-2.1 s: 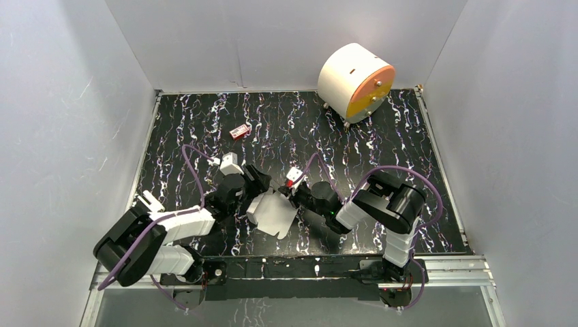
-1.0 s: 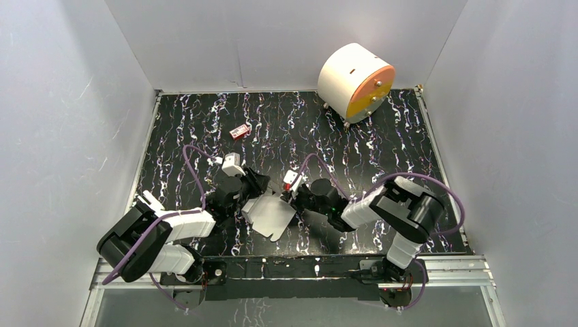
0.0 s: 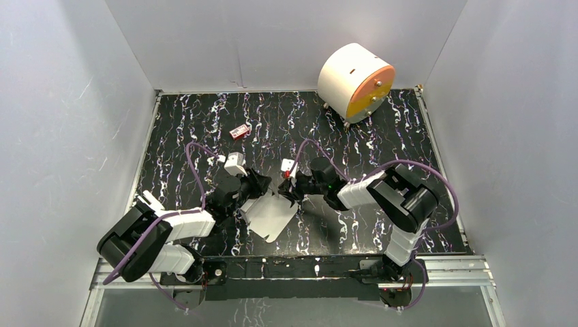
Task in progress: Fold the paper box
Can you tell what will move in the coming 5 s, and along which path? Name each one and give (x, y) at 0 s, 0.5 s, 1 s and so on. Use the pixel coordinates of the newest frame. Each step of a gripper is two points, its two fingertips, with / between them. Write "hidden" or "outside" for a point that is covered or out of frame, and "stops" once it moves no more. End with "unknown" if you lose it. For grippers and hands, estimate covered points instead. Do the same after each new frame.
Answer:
white paper box: (270, 213) (270, 213) (270, 212) (270, 212) (270, 211) (271, 210) (276, 210) (280, 209) (281, 208) (280, 206) (283, 200)
robot's right gripper: (277, 192)/(278, 188) (273, 194)/(275, 189) (270, 194)/(271, 189) (269, 190)/(269, 187) (268, 188)/(269, 186) (271, 187)/(272, 185) (275, 188)/(275, 187) (276, 187)/(277, 184) (274, 186)/(276, 183) (277, 180)/(278, 179) (281, 173)/(283, 172)

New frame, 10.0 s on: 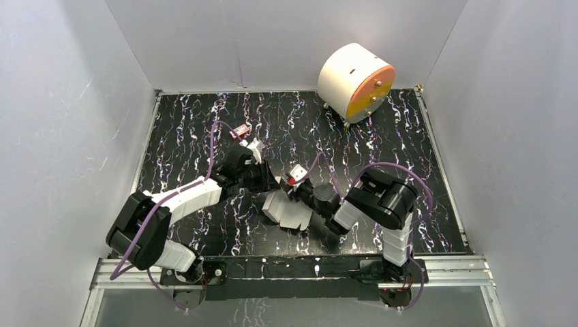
robot's right gripper: (279, 180)/(286, 173) (278, 176)/(280, 174) (278, 178)/(282, 174) (280, 182)/(284, 178) (280, 181)/(282, 178) (280, 181)/(283, 177) (278, 181)/(282, 176) (278, 178)/(279, 177) (279, 173)/(281, 171) (281, 178)/(291, 169) (294, 181)/(310, 175)

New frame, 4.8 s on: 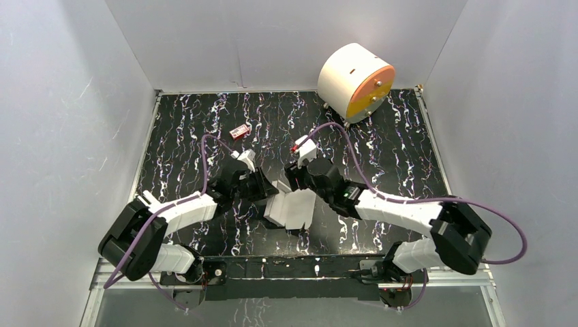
white paper box: (290, 206) (290, 207) (290, 206) (289, 204) (292, 199) (291, 191) stops
robot's left gripper: (274, 193)/(278, 191) (273, 195)/(276, 193) (271, 195)/(275, 193) (272, 195)/(275, 193) (259, 194)/(271, 189) (239, 184)/(255, 180) (238, 188)/(255, 185) (242, 173)/(261, 174) (253, 174)/(268, 179) (259, 168)/(271, 175) (264, 170)/(272, 176)
robot's right gripper: (286, 172)/(301, 164) (299, 190)/(315, 186) (304, 192)/(319, 190) (305, 195)/(310, 194) (304, 185)/(304, 185) (287, 174)/(287, 174) (286, 182)/(286, 175) (308, 182)/(312, 172) (307, 177)/(312, 169) (309, 177)/(311, 173) (309, 177)/(309, 176)

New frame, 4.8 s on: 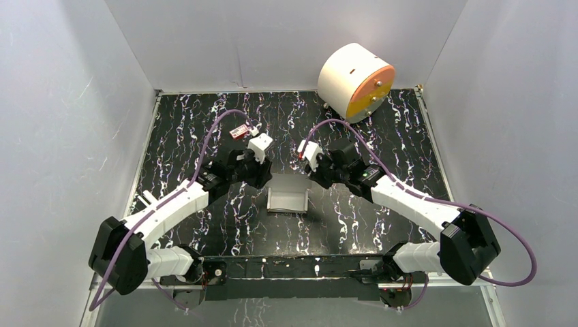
white paper box: (289, 192) (288, 191) (287, 190) (287, 190) (287, 190) (287, 191) (287, 191) (289, 185) (291, 177) stops
robot's left gripper: (263, 169)/(271, 176) (265, 171)/(271, 176) (265, 171)/(270, 175) (259, 166)/(266, 171) (262, 163)/(267, 171) (263, 168)/(267, 176) (268, 170)/(269, 174) (269, 171)/(270, 172) (273, 162)/(274, 163) stops
robot's right gripper: (309, 177)/(310, 175) (309, 177)/(309, 176) (308, 179)/(308, 178) (307, 181)/(307, 181) (306, 181)/(306, 181) (307, 179)/(307, 179) (307, 180)/(307, 180) (308, 180)/(308, 180) (312, 164)/(312, 164) stops

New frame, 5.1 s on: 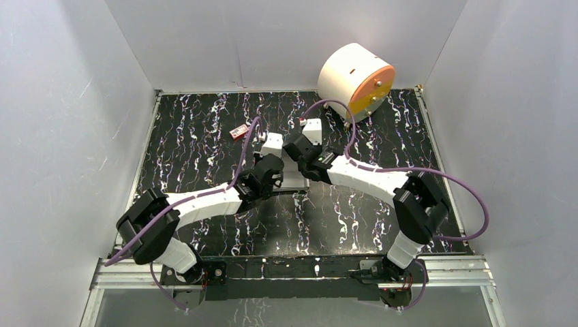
robot's left gripper: (270, 159)/(271, 159) (269, 157)/(271, 157) (259, 149)/(270, 152) (253, 161)/(264, 167) (262, 161)/(270, 170) (268, 157)/(274, 166) (273, 159)/(276, 165) (274, 161)/(275, 162) (277, 162)/(278, 163) (275, 160)/(276, 161) (271, 159)/(272, 159)
robot's right gripper: (309, 160)/(309, 160) (309, 159)/(311, 159) (307, 155)/(318, 151) (315, 170)/(324, 160) (316, 170)/(322, 160) (314, 169)/(317, 162) (312, 166)/(313, 165) (312, 166)/(312, 166) (314, 161)/(314, 161) (313, 159)/(313, 159) (308, 161)/(308, 161)

